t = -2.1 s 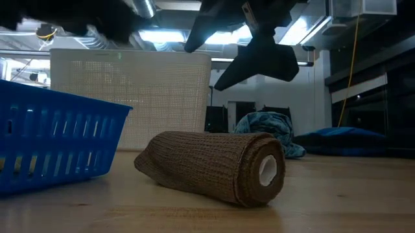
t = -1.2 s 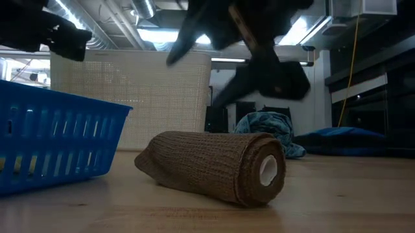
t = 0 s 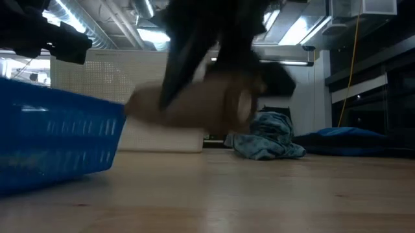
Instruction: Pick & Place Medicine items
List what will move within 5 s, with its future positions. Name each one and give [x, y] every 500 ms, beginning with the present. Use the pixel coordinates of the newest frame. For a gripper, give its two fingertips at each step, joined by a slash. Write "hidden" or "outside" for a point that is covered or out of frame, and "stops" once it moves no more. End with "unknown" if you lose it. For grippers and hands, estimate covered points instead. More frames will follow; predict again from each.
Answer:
brown bandage roll: [193, 105] [370, 23] hidden hidden hidden hidden hidden hidden hidden hidden hidden
left gripper: [65, 34]/[92, 43] [65, 34]/[92, 43] [65, 34]/[92, 43] [65, 34]/[92, 43] [65, 34]/[92, 43] [65, 35]/[92, 44] [64, 36]/[90, 45] [63, 37]/[88, 47] [61, 38]/[86, 48] stops
right gripper: [162, 108]/[204, 107] [353, 21]/[379, 21] outside outside outside outside outside outside outside outside outside

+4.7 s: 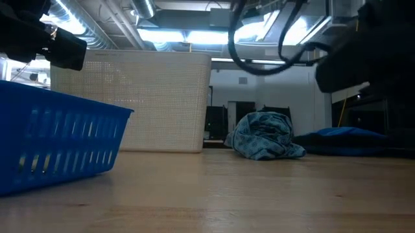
orange bandage roll: hidden hidden [407, 160] [372, 159] [314, 157] [281, 156] [282, 156] [287, 151] [304, 118] [364, 47] [413, 23]
right gripper: outside outside [379, 154]/[412, 152] [343, 136]/[378, 136] [284, 106]/[322, 110] [257, 119]/[301, 124] [267, 158]/[308, 157] [271, 162]/[303, 155] [296, 130]/[318, 124] [346, 66]/[360, 61] outside

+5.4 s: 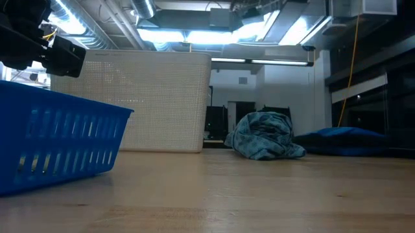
rolled light blue patterned gown: [264, 137] [264, 137] [264, 137] [264, 137] [264, 137] [264, 137] [264, 137] [264, 137] [264, 137] [264, 141] [253, 144]
right gripper: outside outside outside outside outside outside [311, 65]/[324, 69] [271, 87]/[278, 83] [259, 100]/[265, 96] [267, 144]/[279, 142] [257, 145]/[273, 142]

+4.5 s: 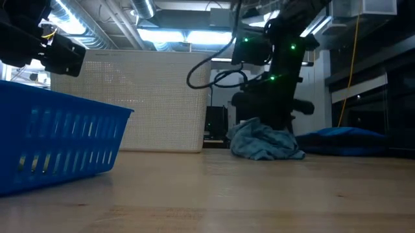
rolled light blue patterned gown: [264, 141] [253, 144] [261, 146] [312, 145] [314, 141] [312, 140] [302, 138] [292, 137] [290, 137] [290, 137] [265, 137]
right gripper: [267, 144]/[279, 142] [257, 145]/[273, 142] [264, 144]/[284, 141] [304, 131]/[324, 128] [303, 112]/[318, 108] [299, 110]/[309, 106] [272, 133]/[287, 131] [237, 127]/[254, 127] [248, 83]/[255, 80] outside outside

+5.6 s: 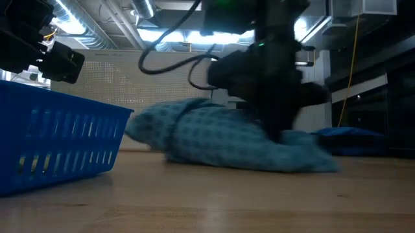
rolled light blue patterned gown: [227, 138] [195, 136] [187, 137] [187, 137] [187, 137] [187, 137] [187, 137] [187, 137] [185, 137] [180, 137] [176, 138]
left gripper: [60, 50]/[83, 61] [64, 52]/[87, 68] [73, 59]/[94, 83] [76, 64]/[97, 88] [83, 64]/[100, 89] [95, 68]/[105, 93] [108, 72]/[109, 97] [112, 80]/[111, 101] [113, 95]/[108, 112] [119, 100]/[115, 121] [126, 108]/[121, 127]
right gripper: [274, 144]/[285, 139] [227, 136]/[248, 134] [189, 93]/[209, 99] [161, 45]/[173, 58] [184, 60]/[198, 68] [233, 93]/[253, 93] [282, 126]/[307, 119] [265, 105]/[300, 111] [230, 113]/[267, 135] [188, 101]/[217, 127] [185, 113]/[213, 132]

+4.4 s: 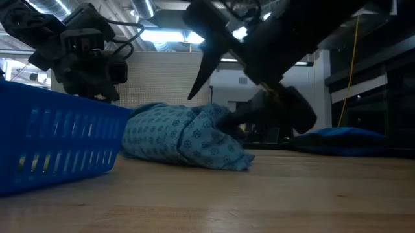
rolled light blue patterned gown: [180, 137] [177, 138] [174, 139] [172, 137] [167, 119] [157, 83] [144, 50] [131, 19] [141, 13] [160, 34] [159, 58]
left gripper: [118, 99]/[113, 120] [125, 106]/[120, 126] [132, 114]/[126, 132] [137, 111]/[130, 129] [138, 87]/[130, 105] [135, 41]/[125, 60] outside outside outside [162, 21]/[146, 31] [157, 37]/[142, 47]
right gripper: [189, 99]/[217, 126] [185, 110]/[214, 131] [182, 122]/[210, 135] [176, 122]/[202, 133] [169, 98]/[193, 111] [166, 49]/[188, 67] outside outside outside [180, 19]/[189, 29] [178, 37]/[188, 47]

